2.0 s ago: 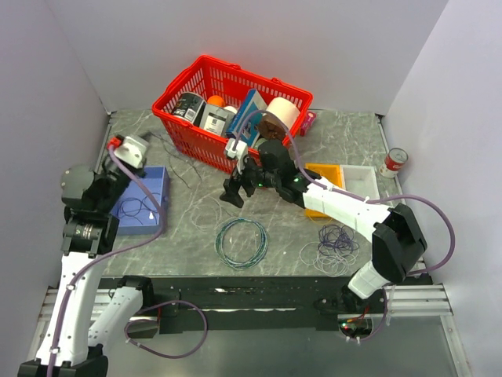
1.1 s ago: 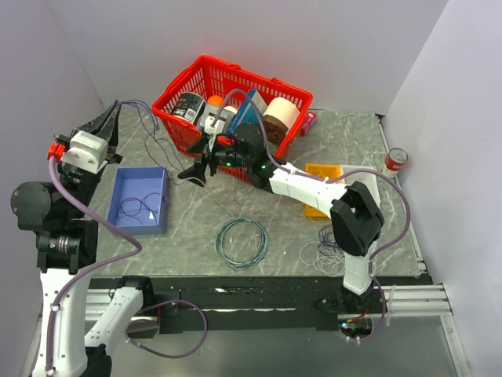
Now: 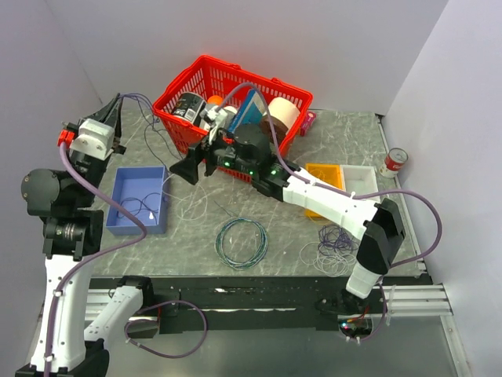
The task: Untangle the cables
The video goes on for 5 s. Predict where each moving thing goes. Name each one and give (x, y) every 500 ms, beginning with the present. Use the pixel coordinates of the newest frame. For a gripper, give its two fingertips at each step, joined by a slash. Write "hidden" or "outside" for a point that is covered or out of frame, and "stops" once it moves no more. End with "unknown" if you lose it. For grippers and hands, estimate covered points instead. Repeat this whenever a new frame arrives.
purple cable: (151, 127) (159, 130) (159, 129) (157, 129) (156, 128) (157, 129) (160, 131) (161, 132) (153, 126) (135, 114) (118, 102)
white cable: (184, 200) (180, 187) (182, 192) (180, 193) (179, 191) (180, 189) (185, 196) (186, 198) (179, 192) stops
robot's left gripper: (121, 94)/(121, 94) (130, 96)/(130, 96) (128, 94)/(128, 94) (128, 93)/(128, 93) (129, 94)/(129, 94) (130, 94)/(130, 94) (130, 94)/(130, 94) (130, 94)/(130, 94) (131, 95)/(131, 95) (130, 94)/(130, 94) (93, 75)/(93, 75)
robot's right gripper: (171, 168)/(188, 150) (187, 179)/(190, 154) (173, 188)/(171, 167) (179, 200)/(171, 183) (167, 182)/(166, 165) (166, 178)/(168, 164) (162, 174)/(163, 168) (179, 187)/(180, 176) (175, 196)/(174, 177) (170, 190)/(172, 175) (175, 187)/(175, 187)

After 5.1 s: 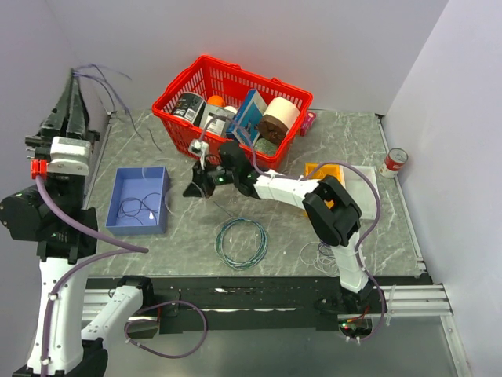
purple cable: (113, 99) (86, 90) (116, 140) (140, 186) (142, 197) stops
white cable: (177, 194) (206, 229) (207, 227) (207, 225) (211, 197) (244, 171) (302, 161) (343, 151) (357, 154) (366, 162) (364, 178)
robot's left gripper: (75, 68)/(75, 68) (40, 54)/(40, 54) (102, 124)/(102, 124) (122, 170)/(122, 170) (121, 180)/(147, 190) (131, 182)/(158, 190) (140, 189)/(166, 194) stops
robot's right gripper: (184, 195)/(184, 195) (211, 221)/(211, 221) (209, 210)/(209, 210) (208, 205)/(208, 205) (209, 191)/(209, 191) (249, 134)/(249, 134) (331, 110)/(331, 110) (368, 122)/(368, 122) (381, 135)/(381, 135) (390, 132)/(390, 132) (386, 159)/(386, 159)

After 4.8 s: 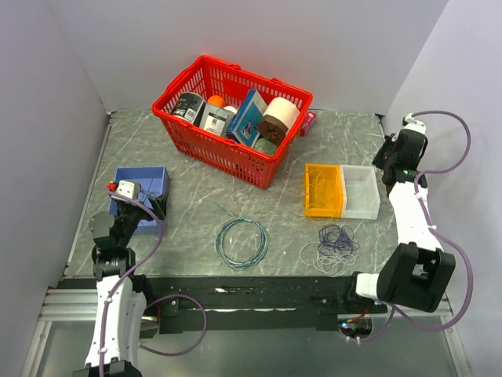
white cable: (362, 176) (365, 181) (367, 180) (366, 184) (361, 191) (363, 191) (363, 189) (363, 187) stops
purple cable: (337, 240) (337, 240) (337, 240) (337, 240) (337, 240) (337, 240) (337, 240) (337, 240) (339, 240) (326, 227) (292, 195)
dark purple cable: (336, 239) (336, 239) (336, 239) (336, 239) (336, 239) (336, 239) (336, 239) (336, 239) (338, 240) (325, 227) (292, 195)
white cable bundle: (328, 258) (328, 258) (328, 258) (328, 258) (328, 258) (328, 258) (328, 258) (328, 258) (326, 256) (312, 241) (283, 210)
robot's right gripper: (381, 155)/(381, 155) (387, 168)/(387, 168) (398, 164)/(398, 164) (380, 162)/(380, 162) (363, 185)/(363, 185) (354, 181)/(369, 189) (355, 169)/(381, 177) (323, 223)/(349, 234) (317, 249)/(340, 262) (314, 251)/(314, 251) (281, 204)/(281, 204)

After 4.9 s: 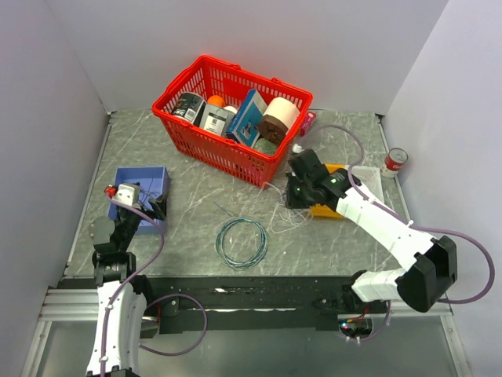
purple cable: (296, 196) (258, 186) (220, 177) (193, 172) (193, 177) (192, 177) (193, 176) (195, 172) stops
dark purple cable: (296, 196) (259, 186) (222, 177) (196, 172) (194, 177) (194, 177) (194, 177) (197, 172) stops
white cable bundle: (287, 210) (257, 205) (227, 200) (207, 193) (206, 202) (206, 202) (206, 201) (208, 194) (209, 194) (208, 195) (205, 196)
robot's left gripper: (139, 184)/(166, 191) (143, 184)/(170, 193) (176, 189)/(185, 204) (173, 181)/(183, 198) (177, 188)/(183, 202) (170, 174)/(180, 194) (169, 177)/(176, 189) (170, 178)/(178, 193) (168, 171)/(178, 188) (176, 177)/(185, 194) (179, 181)/(183, 189)
robot's right gripper: (287, 205)/(287, 205) (233, 193)/(233, 193) (212, 184)/(212, 184) (203, 186)/(203, 186) (203, 190)/(203, 190) (203, 189)/(203, 189) (203, 189)/(203, 189) (202, 182)/(202, 182) (210, 178)/(210, 178) (204, 179)/(204, 179) (201, 182)/(201, 182)

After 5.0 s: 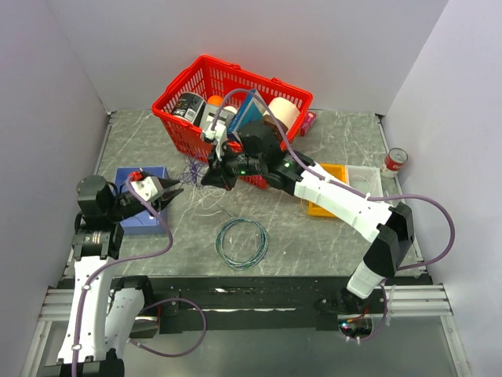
purple cable: (194, 172) (192, 175) (191, 177) (177, 168) (163, 158) (162, 155) (154, 153) (159, 154) (151, 148) (133, 137) (120, 132)
dark purple cable: (195, 172) (199, 181) (202, 189) (190, 193) (178, 197) (175, 194) (157, 194) (177, 199) (184, 212) (188, 225) (191, 235)
white cable bundle: (205, 196) (211, 201) (218, 208) (218, 212) (217, 216) (217, 218) stops
robot's left gripper: (179, 182)/(183, 188) (177, 173)/(177, 173) (162, 146)/(162, 146) (106, 106)/(106, 106) (129, 115)/(129, 115) (143, 119)/(143, 119) (145, 118)/(145, 118) (143, 116)/(143, 116) (127, 104)/(127, 104) (94, 84)/(94, 84) (105, 106)/(105, 106)
robot's right gripper: (201, 182)/(201, 182) (207, 181)/(207, 181) (225, 206)/(226, 205) (235, 216)/(236, 214) (233, 219)/(247, 201) (218, 179)/(228, 150) (178, 174)/(183, 148) (163, 192)/(165, 173) (167, 198)/(169, 195) (201, 215)/(202, 214) (204, 213)/(207, 209)

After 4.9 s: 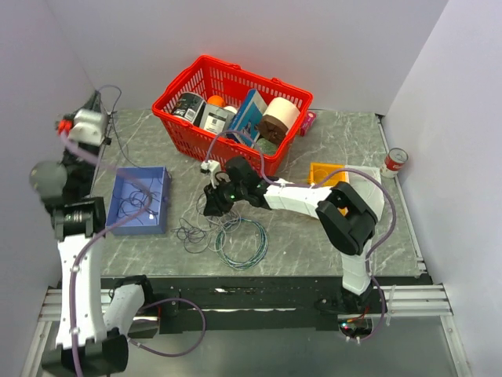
purple cable: (120, 132) (117, 134) (109, 127) (119, 159) (134, 187) (139, 197) stops
dark purple cable: (191, 235) (191, 235) (191, 235) (191, 235) (191, 235) (191, 235) (191, 235) (191, 235) (192, 236) (198, 220) (201, 201)
robot's left gripper: (97, 91)/(97, 91) (108, 131)/(108, 131) (84, 102)/(84, 102) (94, 128)/(94, 128) (125, 164)/(125, 164) (123, 183)/(145, 189) (168, 192)/(175, 215) (182, 214)/(176, 230) (183, 217)/(178, 224) (186, 213)/(186, 213) (183, 189)/(183, 189)
robot's right gripper: (204, 214)/(206, 211) (207, 214)/(210, 210) (207, 215)/(210, 210) (207, 215)/(210, 210) (210, 214)/(213, 209) (211, 215)/(215, 209) (211, 213)/(215, 204) (216, 218)/(221, 210) (218, 218)/(223, 209) (222, 212)/(227, 203) (213, 208)/(221, 190)

